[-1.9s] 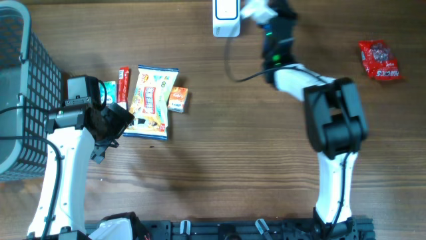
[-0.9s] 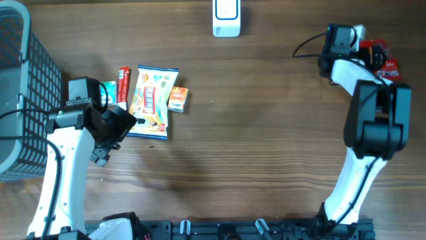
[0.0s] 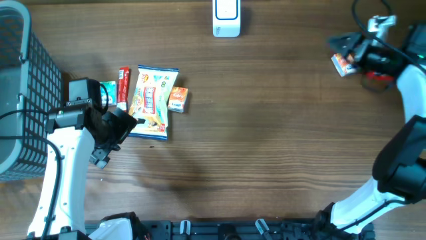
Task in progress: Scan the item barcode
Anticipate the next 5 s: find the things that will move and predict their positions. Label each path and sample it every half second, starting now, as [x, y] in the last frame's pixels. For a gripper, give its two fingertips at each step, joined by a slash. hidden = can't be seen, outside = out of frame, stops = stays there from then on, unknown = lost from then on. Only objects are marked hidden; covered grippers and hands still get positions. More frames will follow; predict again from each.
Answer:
robot's left gripper: [109, 157]/[130, 129] [114, 147]/[138, 121] [146, 139]/[175, 126] [150, 129]/[181, 123] [146, 126]/[173, 122] [149, 122]/[160, 121] [156, 122]/[156, 122] [172, 106]/[172, 106] [116, 130]/[144, 107] [108, 138]/[136, 114] [97, 146]/[123, 119]
robot's right gripper: [326, 41]/[336, 52] [246, 73]/[267, 80] [244, 75]/[267, 82] [246, 76]/[269, 82] [246, 76]/[270, 83] [246, 76]/[270, 83] [246, 76]/[270, 83] [246, 77]/[270, 84] [211, 92]/[231, 95] [164, 126]/[186, 127] [153, 134]/[176, 137]

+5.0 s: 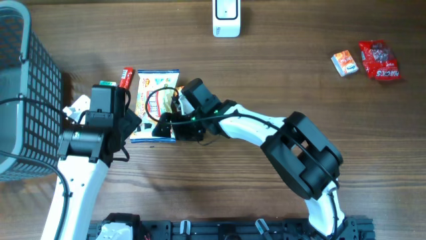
white and yellow snack bag: [155, 105] [156, 105] [183, 93] [250, 63] [292, 51] [277, 76] [262, 101] [256, 111] [256, 111] [253, 116] [252, 120]
small orange packet: [184, 98] [184, 98] [184, 98] hidden [206, 97] stops
robot's right gripper: [153, 134]/[176, 137] [162, 133]/[162, 133] [179, 127]/[179, 127] [232, 89]/[233, 89] [279, 93]/[280, 93] [278, 129]/[279, 129] [220, 127]/[250, 117] [280, 83]/[304, 89] [250, 109]/[250, 109] [244, 137]/[244, 137] [250, 95]/[252, 96]

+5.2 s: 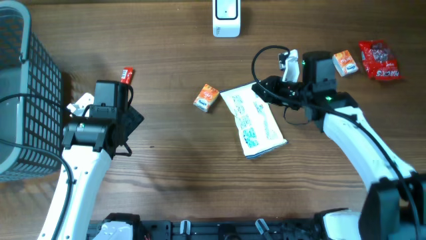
robot's left gripper: [100, 144]/[126, 118] [100, 144]/[126, 118] [100, 144]/[126, 118] [99, 147]/[126, 120] [136, 135]/[163, 115] [196, 139]/[219, 126] [224, 133]/[240, 123] [233, 129]/[242, 124] [243, 124]/[243, 124] [251, 116]/[251, 116] [245, 118]/[245, 118]
robot's right gripper: [253, 87]/[255, 88] [243, 111]/[244, 111] [256, 84]/[278, 89] [270, 117]/[293, 122] [269, 117]/[280, 127] [267, 115]/[275, 126] [266, 116]/[273, 127] [263, 116]/[271, 127] [262, 119]/[268, 129] [262, 118]/[267, 129] [246, 118]/[251, 126]

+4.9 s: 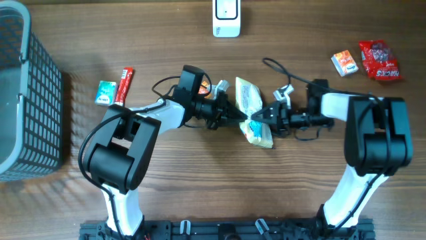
white and yellow snack bag: [253, 113] [250, 117] [246, 118] [241, 119] [238, 121] [235, 120] [246, 124] [254, 127] [254, 127] [257, 129] [259, 129]
robot's left gripper: [247, 118]/[247, 118] [239, 122]/[239, 122] [230, 119]/[230, 119] [231, 122]/[233, 119] [223, 129]/[239, 111] [228, 127]/[245, 111] [235, 122]/[243, 116] [240, 118]/[240, 118] [231, 122]/[250, 109] [239, 122]/[256, 112] [252, 122]/[254, 120]
robot's right gripper: [251, 118]/[256, 127] [244, 124]/[245, 127] [254, 124]/[257, 126] [243, 127]/[247, 127] [245, 124]/[252, 125] [244, 124]/[244, 124] [235, 118]/[235, 118] [260, 114]/[281, 125] [272, 128]/[288, 141] [262, 123]/[275, 137] [258, 123]/[271, 138]

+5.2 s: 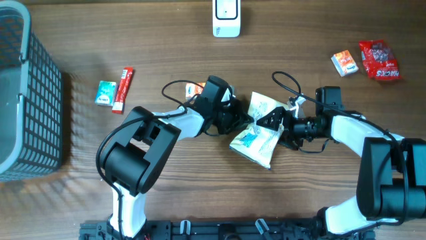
white and yellow snack bag: [260, 129] [254, 117] [244, 114] [235, 118] [234, 121] [250, 108] [269, 71] [266, 34] [245, 21] [264, 7] [270, 5]
robot's left gripper: [253, 121]/[253, 121] [237, 104]/[237, 104] [235, 109]/[235, 109] [224, 122]/[224, 122] [221, 124]/[221, 124] [214, 111]/[214, 111] [191, 112]/[191, 112] [174, 115]/[174, 115] [163, 121]/[163, 121] stops
robot's right gripper: [258, 123]/[271, 138] [264, 123]/[276, 139] [252, 119]/[261, 133] [235, 129]/[238, 133] [236, 130]/[236, 131] [251, 126]/[252, 126] [282, 79]/[283, 79] [276, 24]/[277, 24] [257, 24]/[258, 23] outside [275, 2]/[276, 1]

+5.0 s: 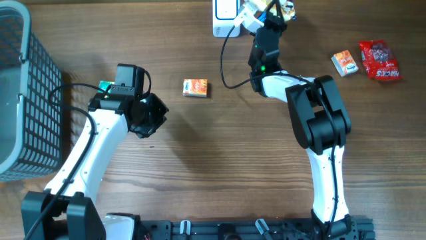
white and yellow snack bag: [270, 5] [346, 16] [415, 48] [420, 67] [424, 73] stops
robot's left gripper: [163, 119]/[163, 119] [163, 122]/[163, 122] [163, 124]/[163, 124] [163, 125]/[163, 125] [163, 125]/[163, 125] [163, 126]/[163, 126] [162, 129]/[162, 129] [149, 135]/[174, 115] [138, 137]/[164, 117] [135, 141]/[162, 122] [135, 141]/[162, 122]
robot's right gripper: [275, 2]/[276, 1] [365, 6]/[366, 5] [412, 54]/[414, 53] [400, 53]/[420, 54] [373, 44]/[392, 44] [384, 27]/[407, 28] [288, 50]/[321, 42] [234, 66]/[257, 61] [191, 87]/[212, 87] [188, 85]/[211, 86] [197, 87]/[211, 88]

